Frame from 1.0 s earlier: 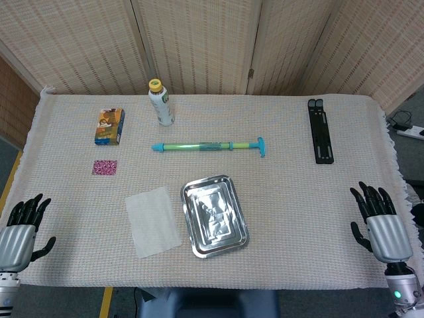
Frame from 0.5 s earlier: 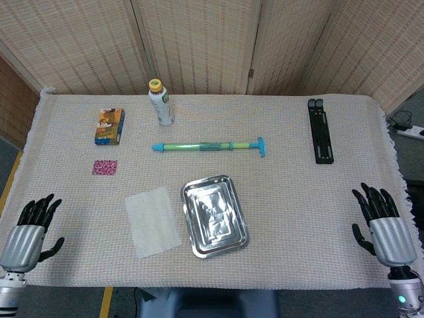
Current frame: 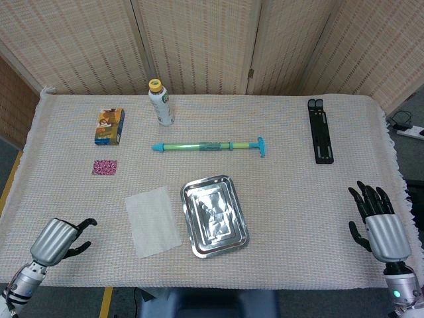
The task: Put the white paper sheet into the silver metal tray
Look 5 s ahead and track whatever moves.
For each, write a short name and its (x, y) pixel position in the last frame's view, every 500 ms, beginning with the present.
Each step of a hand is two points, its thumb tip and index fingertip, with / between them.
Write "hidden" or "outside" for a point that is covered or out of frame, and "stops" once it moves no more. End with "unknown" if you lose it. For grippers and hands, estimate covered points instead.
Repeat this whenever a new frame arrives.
white paper sheet: (153, 222) (153, 222) (153, 222) (153, 222) (155, 221) (156, 220) (153, 217) (161, 202) (189, 209) (210, 217) (217, 216)
left robot hand: (89, 243)/(95, 224) (106, 241)/(113, 228) (117, 238)/(124, 226) (126, 235)/(132, 223) (134, 235)/(142, 223) (140, 229)/(146, 223) (138, 221)/(143, 219) (144, 208)/(149, 202) (177, 212)/(183, 207) (199, 223)/(206, 219) (202, 221)/(210, 214)
right robot hand: (351, 222)/(349, 188) (351, 220)/(349, 186) (354, 219)/(353, 185) (358, 217)/(358, 182) (363, 217)/(365, 182) (365, 218)/(366, 183) (363, 220)/(365, 185) (364, 223)/(366, 187) (378, 226)/(383, 189) (387, 227)/(396, 189) (390, 227)/(400, 189)

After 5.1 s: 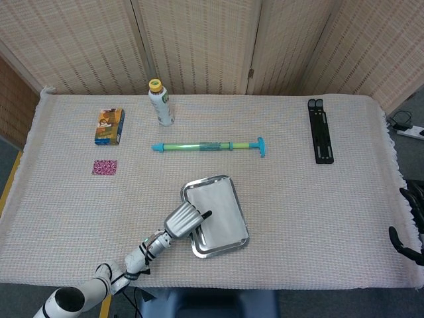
white paper sheet: (217, 215) (217, 215) (211, 216) (209, 217) (209, 217) (209, 217) (209, 217) (213, 217) stops
left robot hand: (202, 220)/(211, 213) (199, 222)/(213, 209) (191, 222)/(206, 208) (187, 223)/(201, 209) (185, 230)/(197, 218) (184, 236)/(194, 228) (186, 239)/(196, 231) (191, 241)/(201, 233) (192, 240)/(206, 230) (171, 234)/(190, 217) (98, 230)/(111, 203)
right robot hand: (391, 227)/(400, 189) (390, 227)/(399, 189) (387, 229)/(395, 190) (385, 230)/(393, 191) (383, 231)/(391, 193) (385, 232)/(392, 193) (385, 232)/(393, 193) (387, 232)/(395, 193) (387, 232)/(396, 193) (383, 232)/(390, 194) (372, 231)/(376, 194)

